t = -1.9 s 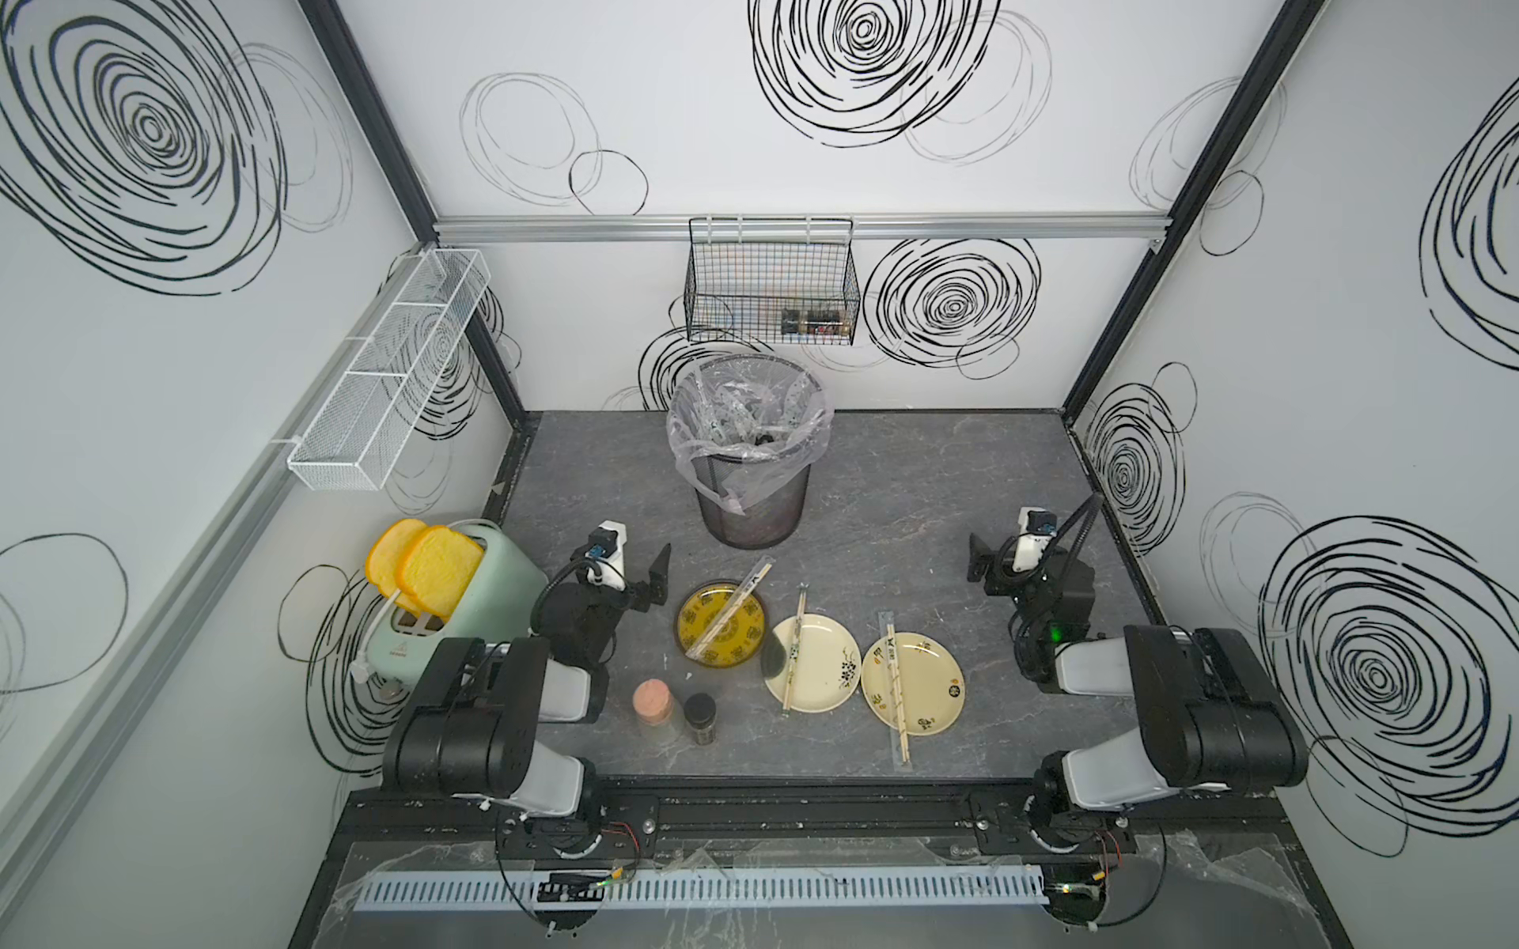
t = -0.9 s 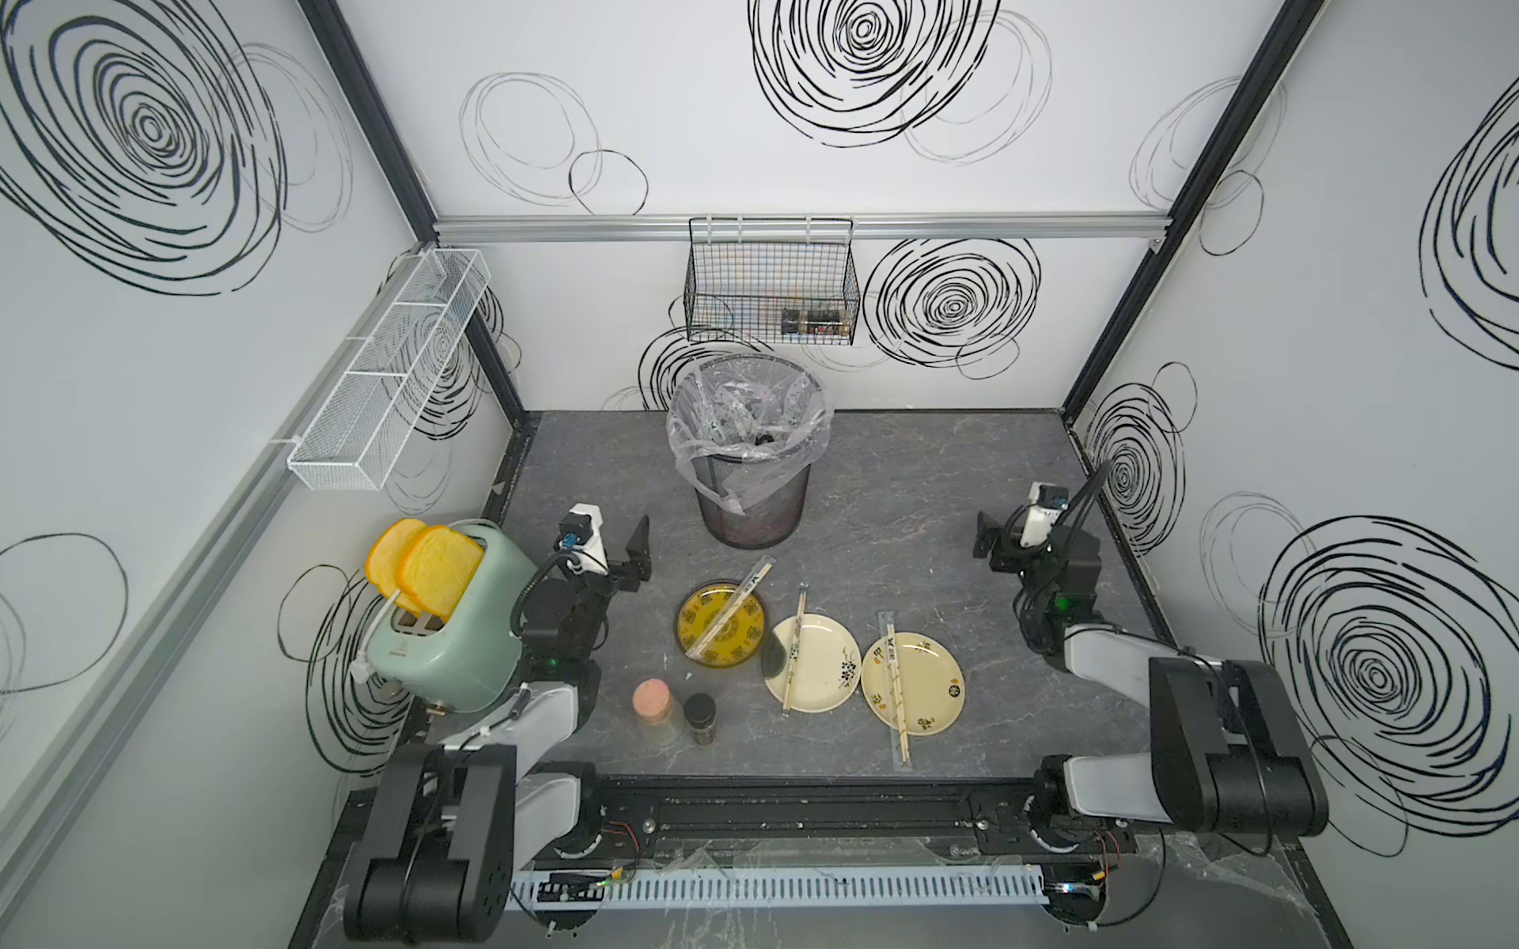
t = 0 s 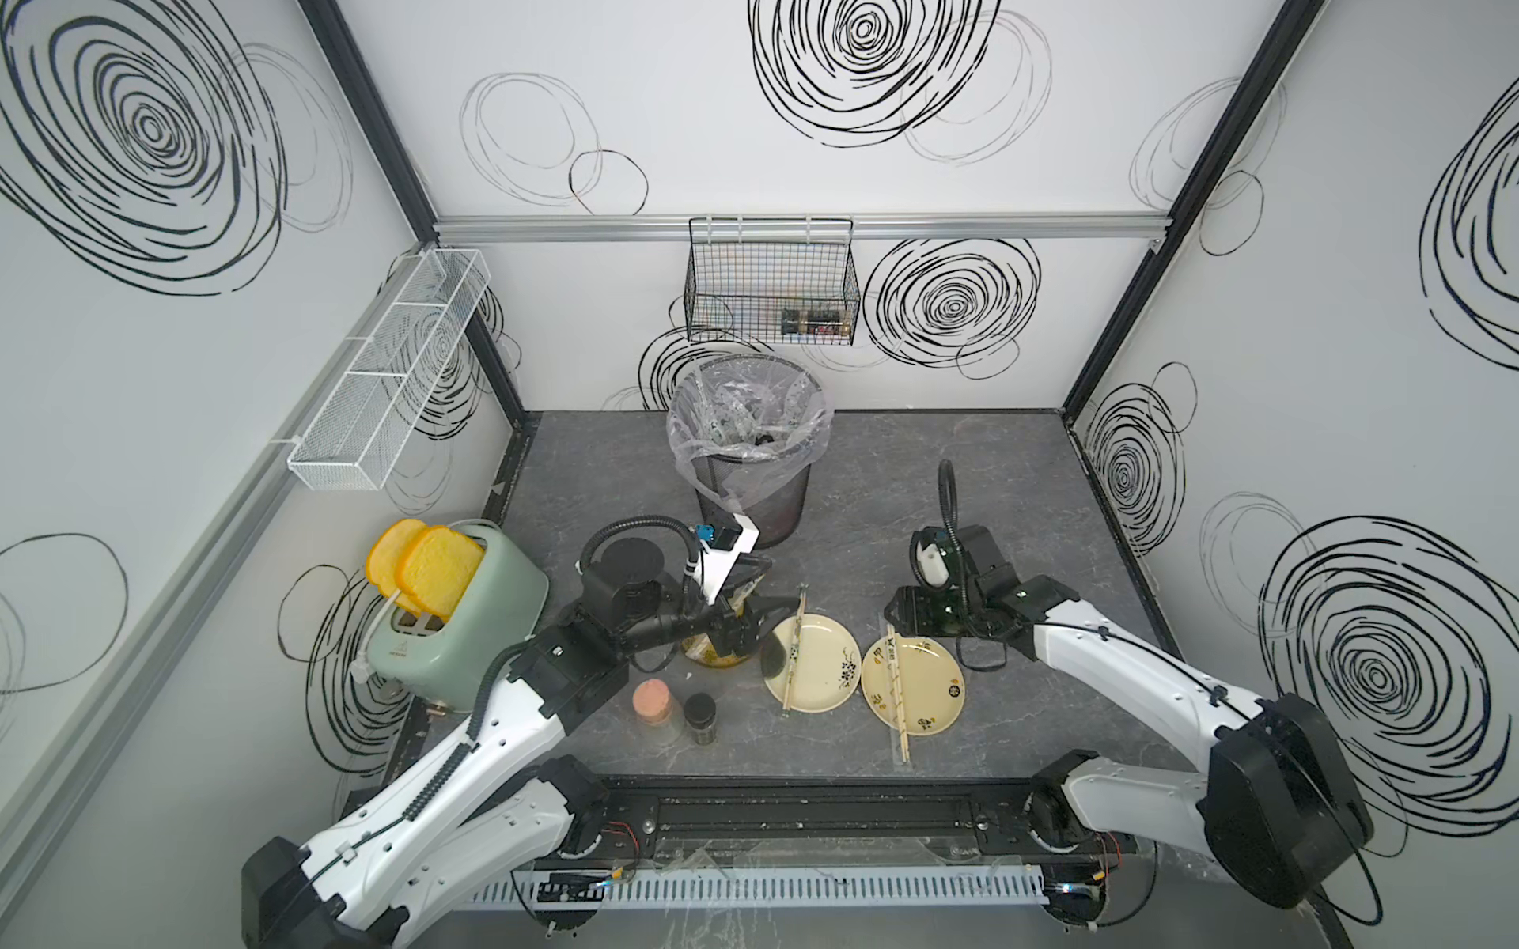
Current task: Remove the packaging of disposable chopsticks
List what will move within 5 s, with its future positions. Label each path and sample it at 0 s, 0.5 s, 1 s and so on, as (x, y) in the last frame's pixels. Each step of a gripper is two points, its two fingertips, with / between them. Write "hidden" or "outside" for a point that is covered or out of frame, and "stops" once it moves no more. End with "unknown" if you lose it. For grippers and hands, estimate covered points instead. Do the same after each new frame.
pair of wooden chopsticks: (897, 695) (903, 695) (909, 695) (873, 644) (838, 593) (828, 581) (818, 569) (812, 566) (809, 567) (813, 554) (811, 544)
clear plastic chopstick wrapper: (895, 690) (901, 689) (907, 688) (872, 639) (838, 591) (827, 580) (816, 569) (811, 566) (809, 567) (812, 590) (810, 597)
robot's left gripper: (770, 564)/(797, 600) (780, 580)/(803, 618) (782, 584)/(806, 621) (804, 571)/(827, 607) (832, 540)/(843, 557) (837, 543)/(837, 545) (817, 518)/(818, 520) (818, 518)/(819, 520) (819, 523)/(820, 526) (829, 563)/(830, 566) (825, 558)/(832, 576)
robot's right gripper: (887, 613)/(917, 614) (890, 670)/(908, 670) (894, 664)/(897, 664) (859, 571)/(861, 570) (822, 578)/(823, 576) (815, 580)/(815, 578) (817, 607)/(821, 583) (809, 610)/(809, 608) (809, 612)/(809, 610) (806, 596)/(806, 594) (802, 593)/(803, 591)

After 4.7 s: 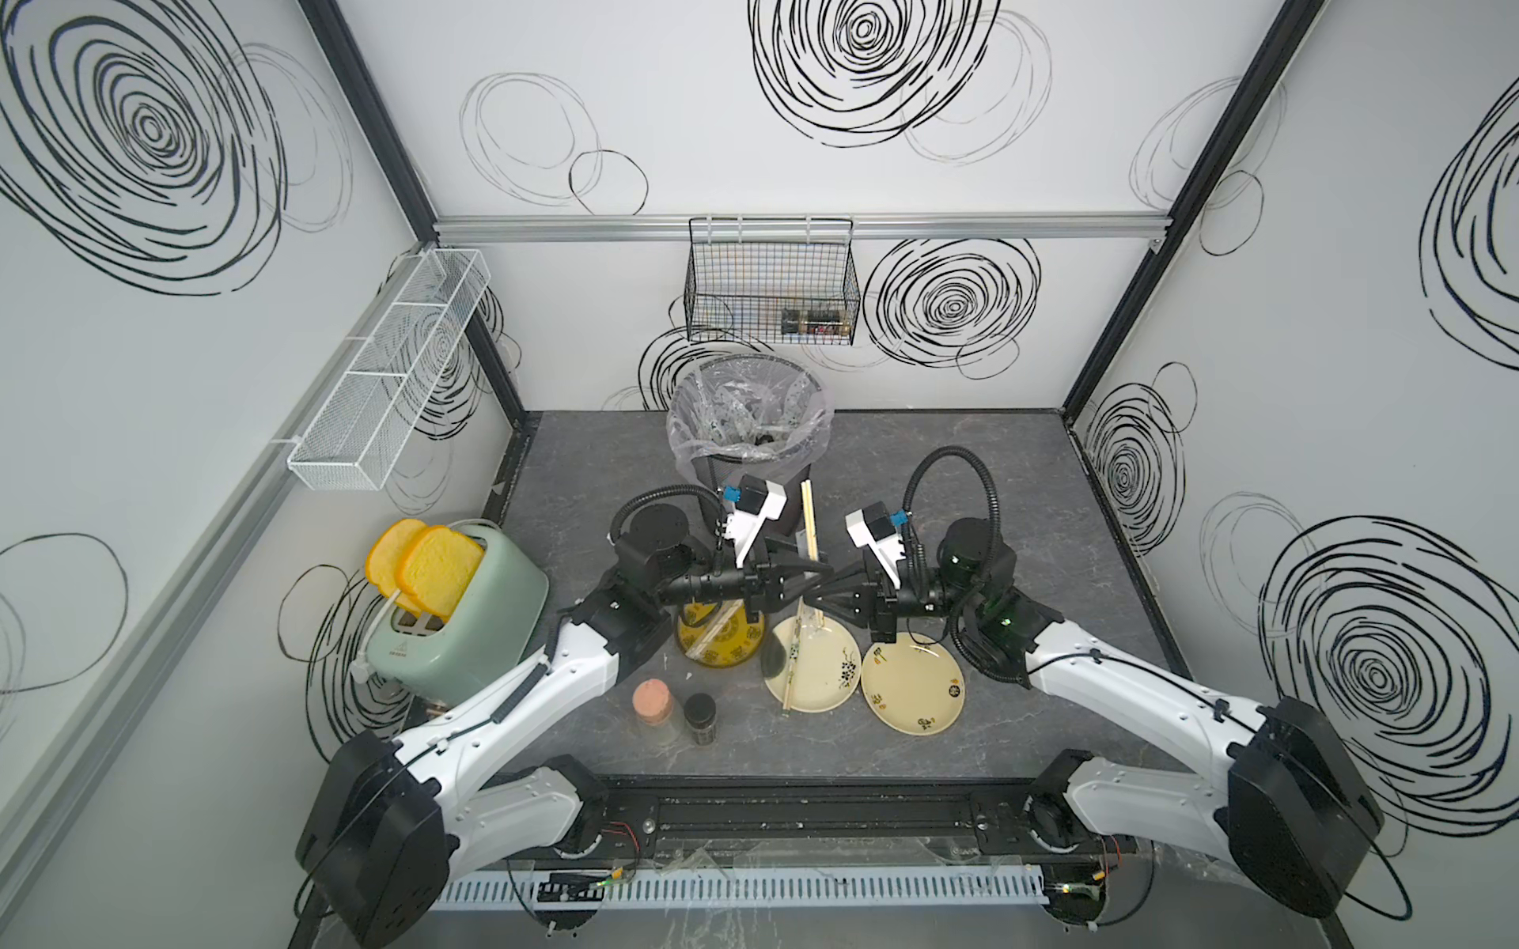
robot's left gripper: (828, 559)/(833, 572) (820, 556)/(824, 567) (813, 545)/(823, 570) (809, 503)/(816, 521) (816, 532)/(818, 536) (814, 546)/(816, 550) (820, 564)/(822, 570) (818, 549)/(828, 571) (804, 512)/(812, 529) (810, 551)/(812, 555) (813, 561)/(819, 574)

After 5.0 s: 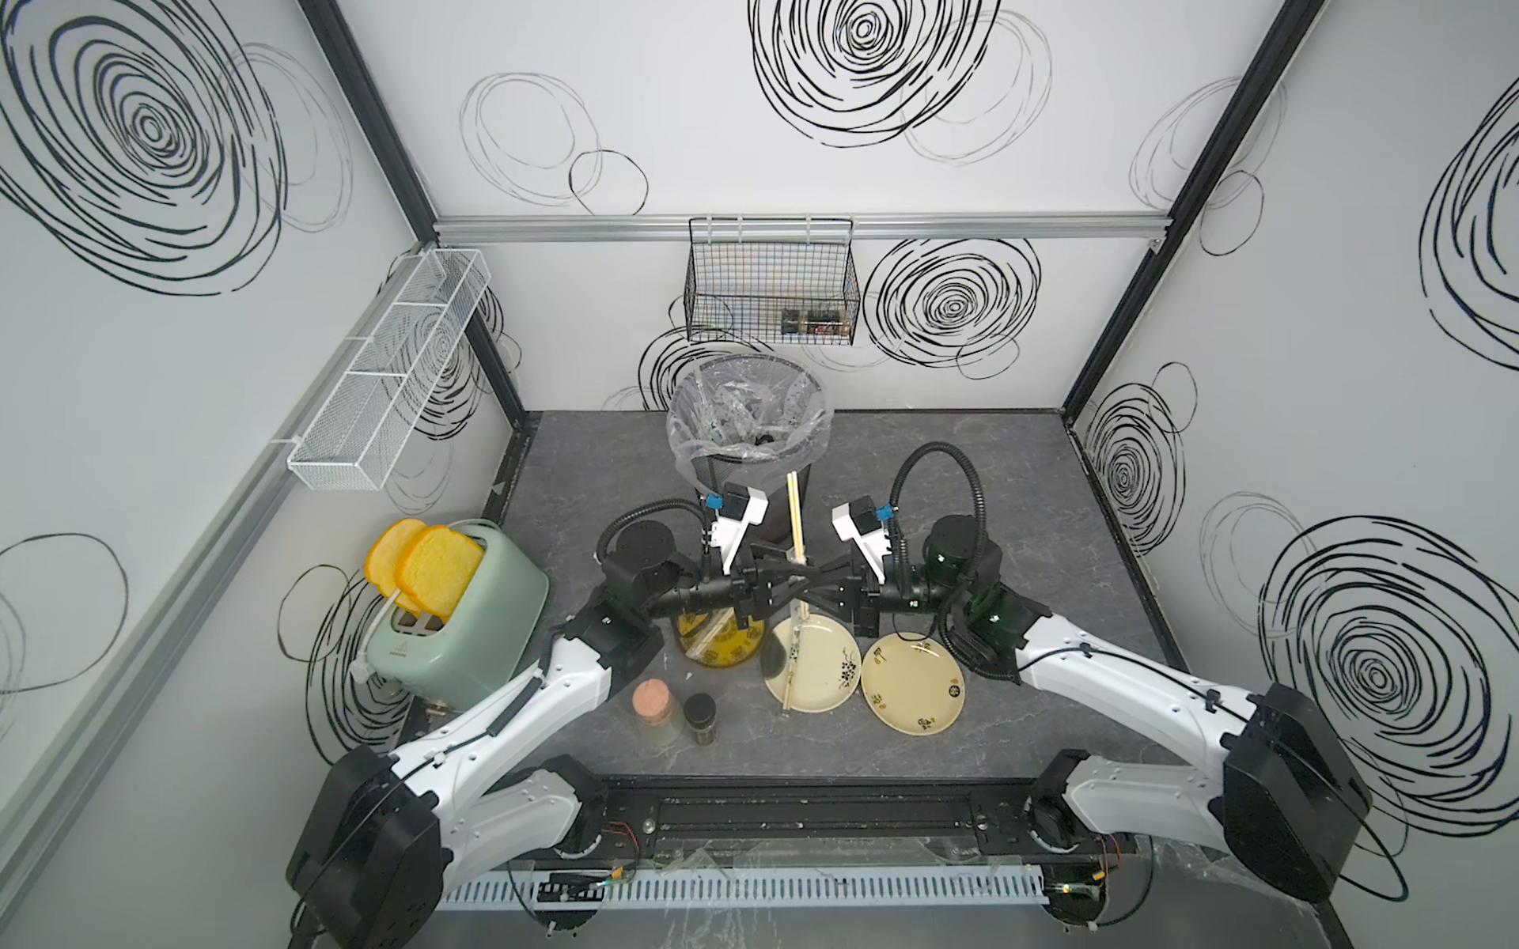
pair of wooden chopsticks: (800, 536) (800, 536) (800, 535) (798, 535) (814, 552) (827, 557) (834, 545) (838, 532) (858, 498) stops
clear plastic chopstick wrapper: (797, 610) (799, 606) (800, 604) (798, 603) (807, 611) (817, 610) (821, 599) (819, 589) (828, 560) stops
robot's left gripper: (813, 561)/(819, 574) (809, 536)/(816, 553) (809, 559)/(812, 565) (808, 560)/(809, 562) (826, 594)/(827, 596) (826, 589)/(834, 610) (817, 608)/(826, 626) (818, 617)/(819, 620) (813, 625)/(813, 625) (805, 560)/(822, 585) (822, 564)/(828, 575)
robot's right gripper: (790, 588)/(790, 586) (790, 589)/(790, 587) (790, 588)/(791, 585) (799, 617)/(802, 590) (823, 561)/(824, 534) (817, 545)/(817, 542) (827, 526)/(827, 524) (830, 510)/(830, 508) (856, 470)/(856, 468) stops

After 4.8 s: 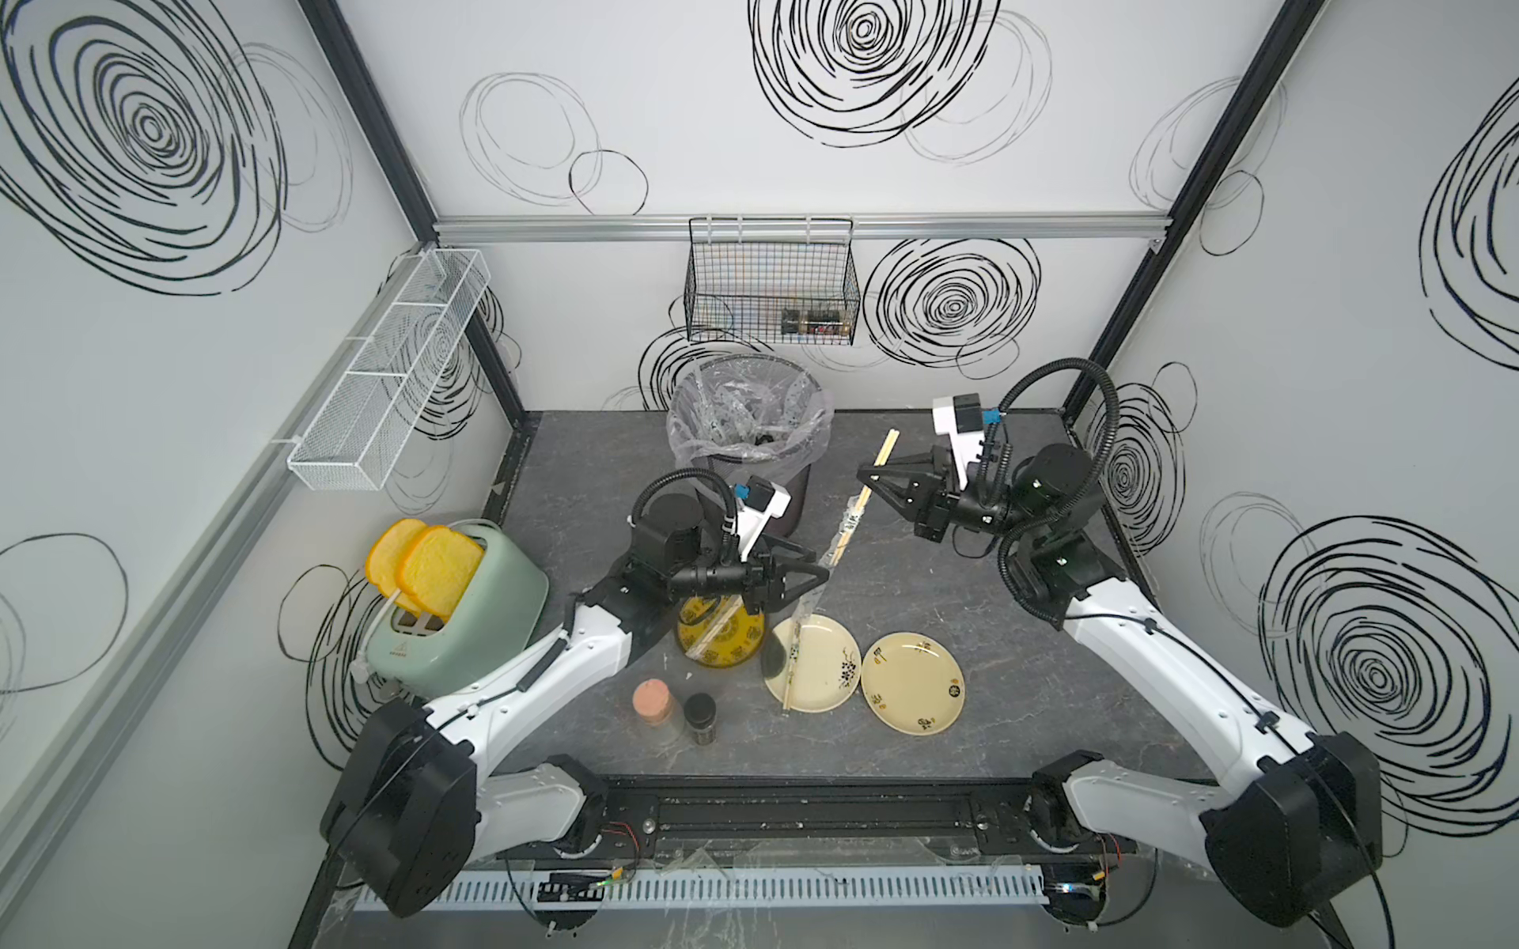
pair of wooden chopsticks: (859, 498) (859, 498) (861, 498) (864, 498) (864, 497) (868, 494) (880, 515) (882, 553) (865, 583) (854, 589) (852, 590)
clear plastic chopstick wrapper: (828, 562) (826, 565) (820, 580) (819, 584) (815, 599) (803, 603) (791, 576) (774, 466) (760, 388) hidden hidden
robot's left gripper: (816, 557)/(828, 575) (822, 579)/(823, 580) (806, 583)/(823, 606) (828, 556)/(839, 572) (832, 579)/(832, 580) (816, 596)/(816, 596) (801, 596)/(801, 596) (782, 444)/(782, 445) (758, 337)/(758, 337) (756, 388)/(757, 388) (751, 432)/(752, 432)
robot's right gripper: (859, 470)/(859, 468) (859, 470)/(859, 468) (861, 469)/(861, 467) (861, 469)/(861, 467) (861, 469)/(861, 467) (865, 465)/(866, 463) (886, 457)/(887, 456) (882, 544)/(883, 544) (858, 562)/(858, 561) stops

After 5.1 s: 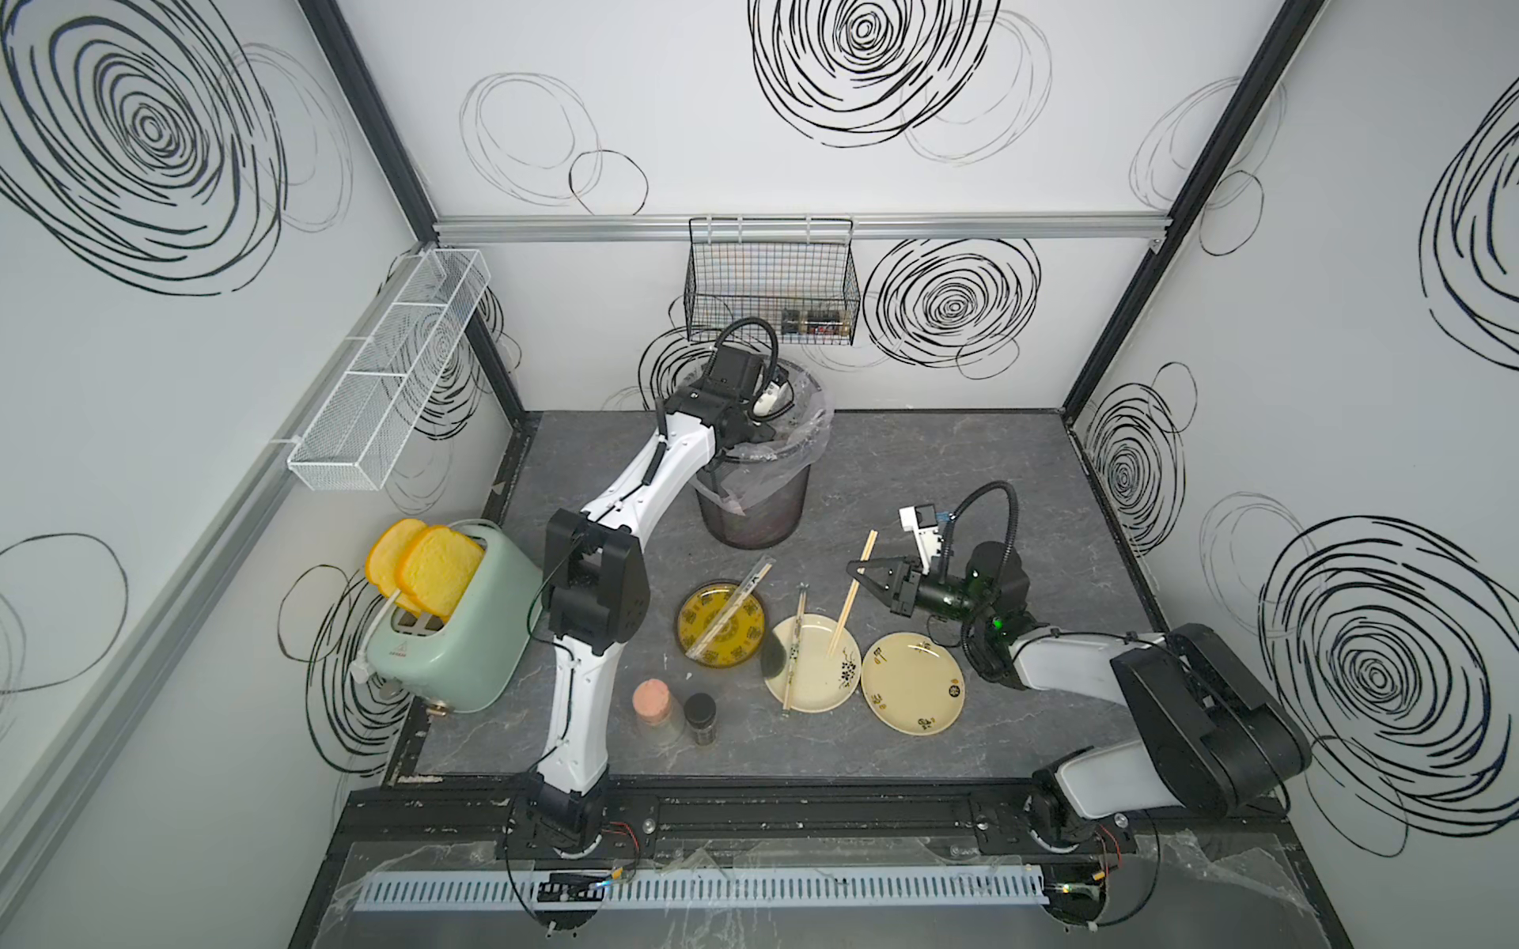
pair of wooden chopsticks: (852, 591) (848, 592) (845, 593) (843, 592) (841, 591) (848, 587) (901, 601) (918, 634) (925, 646) (920, 674) (915, 685)
robot's left gripper: (751, 435)/(751, 435) (743, 446)/(752, 454) (731, 427)/(765, 452) (716, 375)/(767, 403) (702, 377)/(759, 403) (717, 471)/(769, 507) (765, 571)/(797, 621) (772, 594)/(800, 646) stops
robot's right gripper: (848, 568)/(848, 567) (842, 568)/(842, 567) (839, 568)/(840, 567) (838, 568)/(839, 568) (835, 569)/(836, 568) (841, 561)/(842, 561) (898, 571)/(900, 571) (916, 607)/(918, 608) (918, 615)/(921, 615) (912, 648)/(914, 649) (906, 657)/(909, 657)

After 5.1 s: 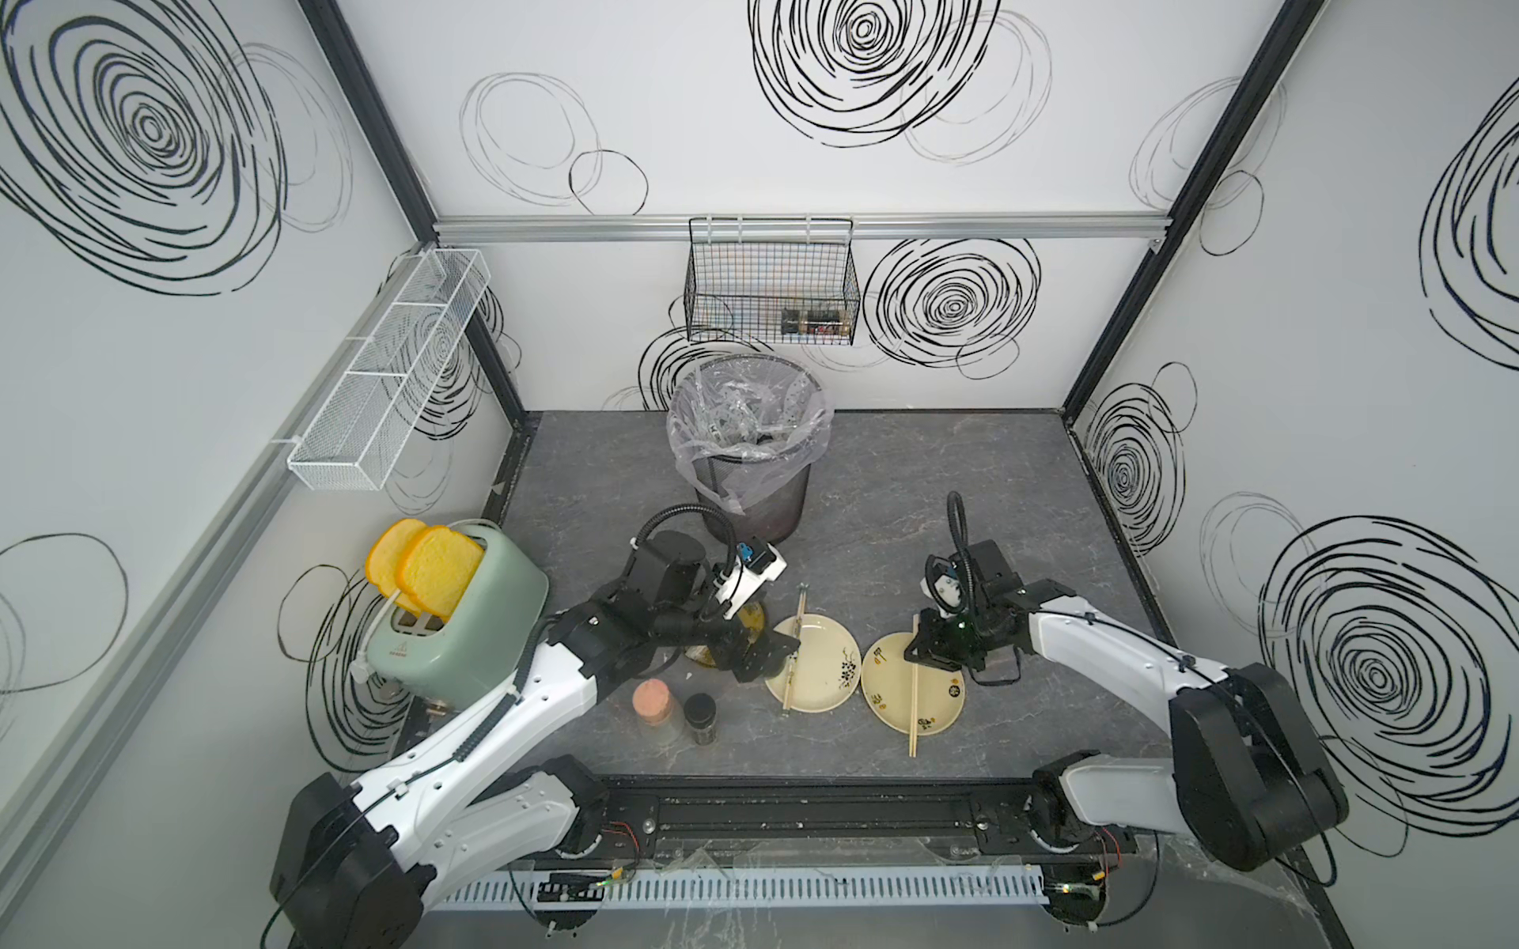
robot's right gripper: (906, 657)/(909, 658) (906, 659)/(909, 660) (907, 660)/(911, 662) (905, 660)/(914, 663) (907, 659)/(920, 663) (908, 656)/(923, 661) (905, 627)/(922, 631) (820, 626)/(837, 627) (786, 646)/(801, 647) (787, 649)/(794, 650) (811, 610)/(813, 610)

